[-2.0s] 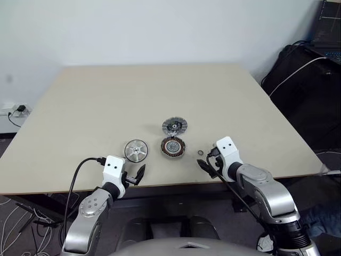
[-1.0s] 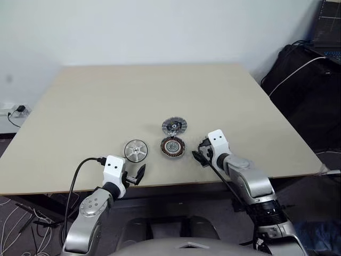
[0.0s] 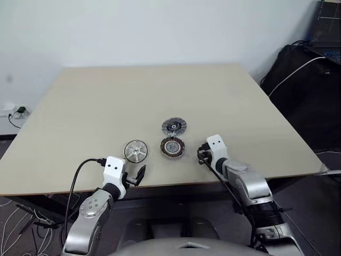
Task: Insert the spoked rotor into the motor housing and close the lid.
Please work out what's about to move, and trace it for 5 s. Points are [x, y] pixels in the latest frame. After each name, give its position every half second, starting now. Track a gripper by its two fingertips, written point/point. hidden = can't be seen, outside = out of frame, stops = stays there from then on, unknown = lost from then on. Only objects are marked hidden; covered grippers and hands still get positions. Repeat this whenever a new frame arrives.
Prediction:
small metal bearing ring: [200, 153] [186, 147] [173, 145] stops
right gripper: [198, 153]/[201, 150] [184, 148]/[187, 146] [171, 146]/[174, 143] [170, 147]/[173, 144] [170, 143]/[173, 141] [170, 142]/[173, 140] [169, 145]/[172, 143] [170, 146]/[173, 143] [172, 142]/[175, 140] [169, 149]/[173, 147] [174, 143]/[177, 141]

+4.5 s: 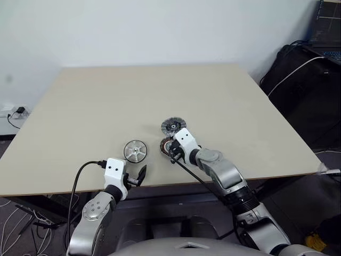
left gripper: [121, 160]/[147, 165] [121, 159]/[147, 164] [121, 159]/[146, 163] [121, 159]/[145, 163] [121, 158]/[145, 162] [121, 159]/[145, 163] [104, 153]/[126, 150] [102, 150]/[120, 144] [114, 149]/[126, 145] [126, 148]/[132, 147] [134, 146]/[137, 146]
right gripper: [169, 149]/[173, 147] [174, 143]/[177, 141] [168, 142]/[171, 140] [171, 146]/[174, 143] [169, 142]/[172, 140] [172, 148]/[175, 145] [176, 142]/[179, 140] [179, 139]/[182, 136] [180, 138]/[183, 136] [182, 138]/[184, 136] [184, 139]/[187, 137]

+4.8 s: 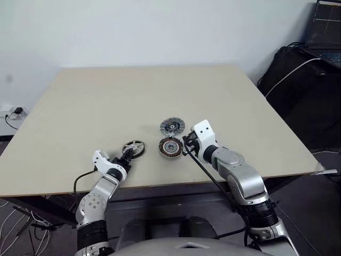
silver spoked rotor: [133, 149] [147, 142] [160, 135] [170, 136] [177, 138] [178, 144] [178, 150] [177, 155] stops
round gray motor lid: [173, 127] [174, 127] [175, 127] [175, 127] [175, 127] [177, 128] [179, 129] stops
left gripper: [129, 149]/[133, 149] [140, 142]/[143, 141] [150, 135]/[154, 133] [160, 135]/[164, 134] [168, 136]/[171, 136] [167, 138]/[171, 137] [162, 138]/[169, 135] [159, 135]/[169, 132] [145, 141]/[158, 140] [132, 148]/[147, 147] [132, 148]/[147, 148]
right gripper: [182, 138]/[185, 136] [186, 140]/[189, 139] [190, 143]/[193, 141] [191, 153]/[194, 151] [191, 161]/[194, 158] [190, 161]/[193, 159] [189, 159]/[193, 157] [189, 157]/[192, 155] [180, 154]/[183, 152] [172, 151]/[175, 149] [172, 148]/[175, 146]

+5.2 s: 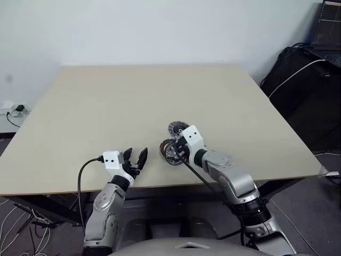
silver spoked rotor: [175, 154] [174, 151] [172, 150] stops
left gripper: [132, 148]/[147, 147] [133, 148]/[148, 148] [133, 148]/[148, 148] [133, 149]/[148, 149] [133, 150]/[148, 150] [134, 150]/[148, 150] [134, 150]/[149, 150] [134, 150]/[148, 150] [134, 150]/[148, 150] [133, 151]/[149, 151] [135, 151]/[152, 154]
right gripper: [173, 146]/[176, 144] [172, 142]/[175, 140] [168, 143]/[171, 141] [167, 143]/[170, 141] [166, 143]/[170, 141] [166, 141]/[169, 139] [166, 137]/[170, 135] [171, 144]/[174, 141] [172, 146]/[175, 144] [172, 148]/[175, 145] [173, 155]/[175, 150]

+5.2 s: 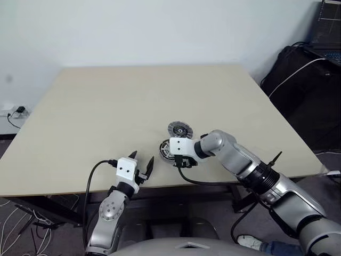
round gray motor lid: [180, 131] [181, 131] [187, 133] [194, 136] [195, 142] [188, 141] [186, 143] [185, 145] [179, 146] [173, 149] [168, 151]
left gripper: [137, 150]/[154, 156] [141, 157]/[158, 164] [142, 158]/[158, 164] [142, 157]/[159, 163] [144, 158]/[160, 164] [143, 158]/[159, 164] [143, 159]/[159, 165] [142, 159]/[158, 165] stops
right gripper: [173, 158]/[174, 151] [173, 160]/[174, 146] [175, 161]/[177, 141] [171, 159]/[179, 142] [165, 159]/[179, 145] [176, 151]/[193, 136] [193, 143]/[213, 128] [210, 135]/[233, 120] [197, 151]/[215, 135] [180, 151]/[195, 137] [167, 151]/[178, 138]

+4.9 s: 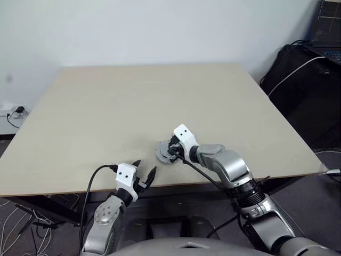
left gripper: [141, 159]/[156, 166] [140, 160]/[156, 166] [139, 160]/[155, 166] [139, 160]/[155, 166] [139, 160]/[155, 166] [139, 159]/[155, 166] [139, 159]/[155, 165] [139, 160]/[155, 166] [139, 159]/[155, 165] [142, 150]/[157, 154] [152, 143]/[163, 143]
right gripper: [167, 151]/[179, 138] [165, 152]/[177, 139] [163, 153]/[175, 140] [161, 155]/[173, 141] [160, 154]/[173, 141] [160, 153]/[172, 140] [161, 152]/[173, 139] [162, 153]/[174, 140] stops

